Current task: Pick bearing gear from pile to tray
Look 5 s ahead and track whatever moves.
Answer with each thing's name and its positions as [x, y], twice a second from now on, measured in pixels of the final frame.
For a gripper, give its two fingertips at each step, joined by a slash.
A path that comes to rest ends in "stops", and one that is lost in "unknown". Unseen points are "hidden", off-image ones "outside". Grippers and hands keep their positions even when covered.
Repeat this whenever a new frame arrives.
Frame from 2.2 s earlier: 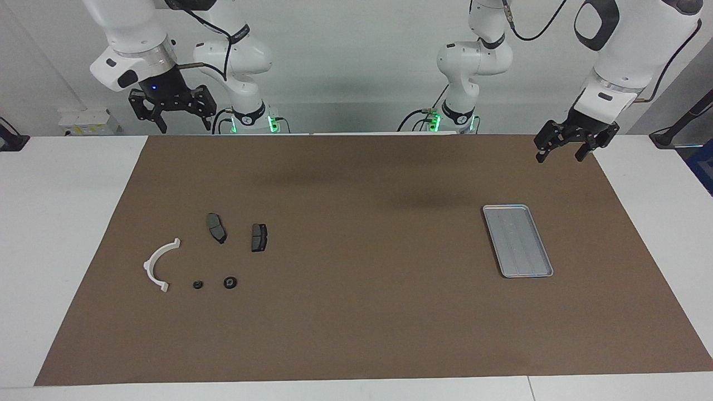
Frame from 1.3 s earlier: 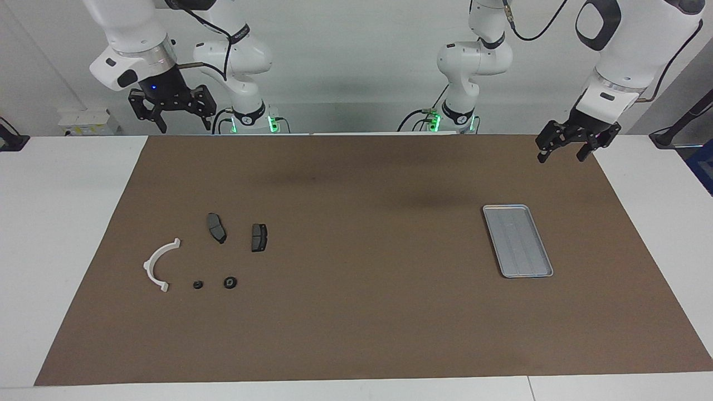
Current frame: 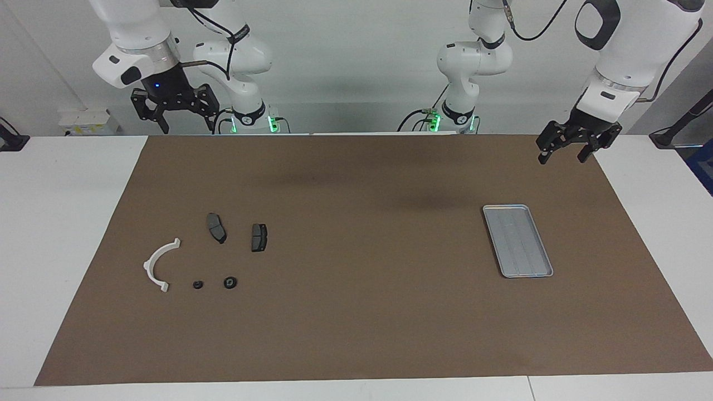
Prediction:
robot's right gripper: [168, 130]/[210, 128] [167, 130]/[208, 128] [165, 130]/[206, 128] [167, 138]/[207, 138] [178, 168]/[214, 173] [190, 204]/[223, 212] [201, 229]/[231, 240] [215, 250]/[241, 260] [217, 264]/[242, 275] [217, 274]/[242, 285] [213, 276]/[238, 287]

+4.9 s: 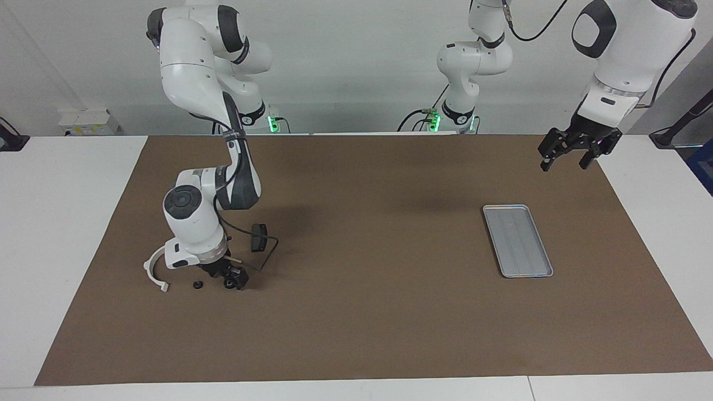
larger black bearing gear: [231, 283] [231, 283] [231, 283] [231, 283] [231, 280] [230, 267] [241, 226] [286, 175] [351, 139] [380, 143] [379, 160]
robot's right gripper: [214, 275]/[239, 287] [216, 275]/[240, 288] [218, 277]/[239, 288] [224, 281]/[234, 286] [224, 280]/[234, 285] [222, 269]/[232, 274] [229, 223]/[241, 227] [278, 165]/[290, 169] [346, 136]/[358, 140] [373, 142]/[384, 146] [373, 160]/[383, 164]

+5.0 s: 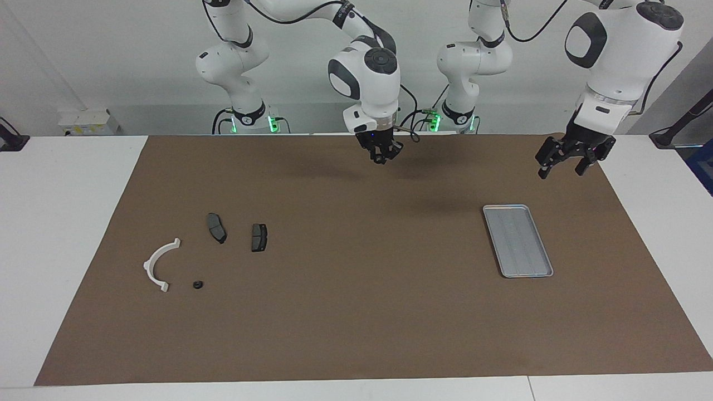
larger black bearing gear: [380, 159] [373, 173] [370, 185] stops
robot's left gripper: [545, 176]/[579, 172] [543, 178]/[577, 175] [543, 181]/[577, 177] [539, 182]/[573, 178] [537, 183]/[571, 179] [525, 185]/[558, 181] [445, 190]/[477, 185] [404, 194]/[434, 189] [387, 195]/[416, 191] [366, 191]/[394, 188] [357, 187]/[384, 184]
robot's right gripper: [374, 158]/[383, 163] [365, 172]/[374, 176] [365, 186]/[374, 190] [365, 187]/[374, 190] [361, 184]/[380, 193] [337, 187]/[365, 197] [266, 203]/[300, 208] [208, 216]/[244, 217] [188, 238]/[222, 241] [183, 255]/[215, 258] [178, 274]/[210, 278]

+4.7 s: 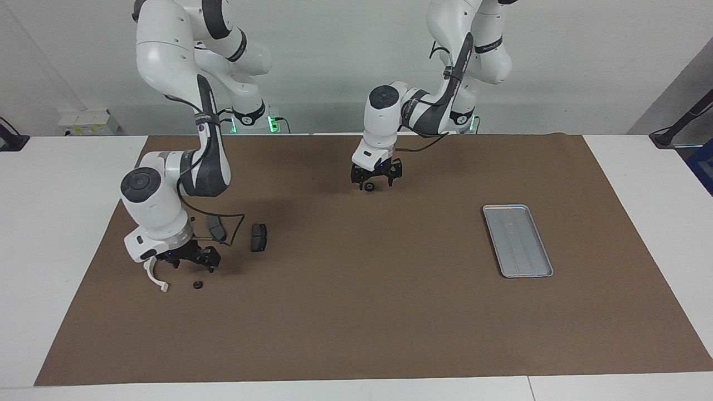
larger black bearing gear: [369, 187] [369, 187] [369, 187] [369, 187] [369, 187] [370, 187] [388, 193] [457, 196] [535, 198] [539, 210] [530, 216]
smaller black bearing gear: [198, 285] [198, 285] [198, 285] [198, 285] [198, 285] [198, 285] [198, 285] [196, 281] [189, 258] [209, 208] [282, 170]
robot's left gripper: [361, 190]/[388, 186] [356, 186]/[383, 183] [356, 185]/[382, 182] [355, 185]/[381, 182] [358, 187]/[379, 184] [364, 189]/[374, 188] [378, 194]/[389, 193] [451, 196]/[463, 195] [532, 195]/[544, 195] [533, 209]/[544, 208] [525, 216]/[536, 215]
robot's right gripper: [178, 265]/[211, 269] [180, 277]/[212, 281] [185, 278]/[215, 285] [186, 282]/[214, 289] [189, 285]/[209, 290] [194, 288]/[206, 290] [196, 288]/[204, 290] [194, 283]/[202, 284] [185, 258]/[194, 260] [204, 208]/[214, 210] [279, 166]/[288, 168]

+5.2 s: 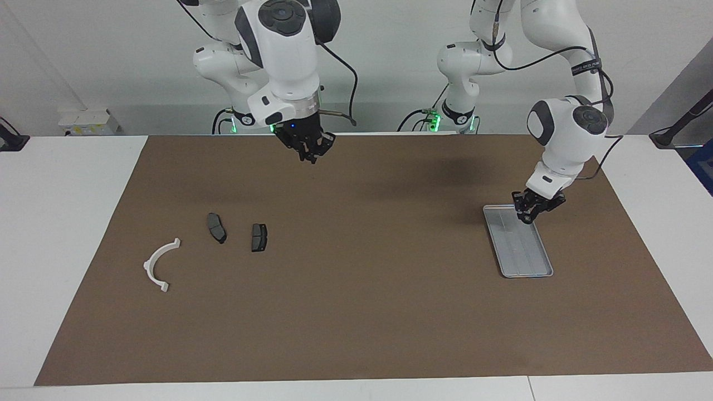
larger black bearing gear: [527, 218] [517, 222] [511, 222] stops
smaller black bearing gear: [308, 157] [353, 156] [370, 177] [370, 185] [370, 197] stops
robot's left gripper: [521, 217]/[532, 217] [510, 221]/[521, 221] [506, 220]/[516, 220] [502, 221]/[513, 221] [498, 221]/[518, 221] [500, 223]/[529, 223] [482, 226]/[510, 225] [446, 223]/[474, 220] [393, 207]/[420, 203] [362, 191]/[388, 188] [357, 195]/[383, 191]
robot's right gripper: [303, 159]/[311, 161] [351, 159]/[359, 161] [367, 179]/[374, 181] [367, 188]/[373, 190] [366, 199]/[372, 201] [366, 198]/[373, 201] [355, 195]/[379, 207] [332, 192]/[360, 203] [268, 193]/[303, 197] [215, 191]/[253, 190] [205, 189]/[243, 189]

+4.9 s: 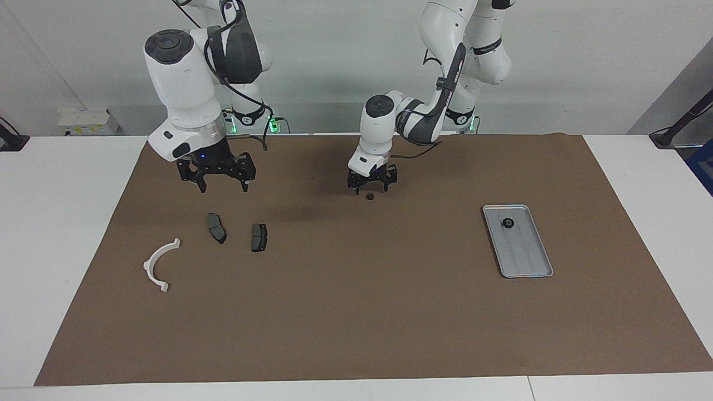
smaller black bearing gear: [370, 197] [370, 197] [370, 197] [392, 203] [481, 213] [541, 219] [530, 237] [525, 247] [523, 250] stops
robot's left gripper: [357, 194]/[383, 191] [361, 197]/[381, 194] [367, 198]/[374, 197] [386, 204]/[393, 202] [476, 212]/[484, 211] [539, 218]/[547, 218] [524, 240]/[532, 240] [523, 247]/[530, 247] [521, 250]/[528, 249] [519, 251]/[526, 250] [510, 249]/[531, 248]
robot's right gripper: [206, 189]/[244, 189] [203, 189]/[242, 189] [198, 178]/[237, 179] [195, 138]/[235, 138] [186, 124]/[228, 122] [181, 139]/[222, 138] [177, 159]/[219, 159] stops

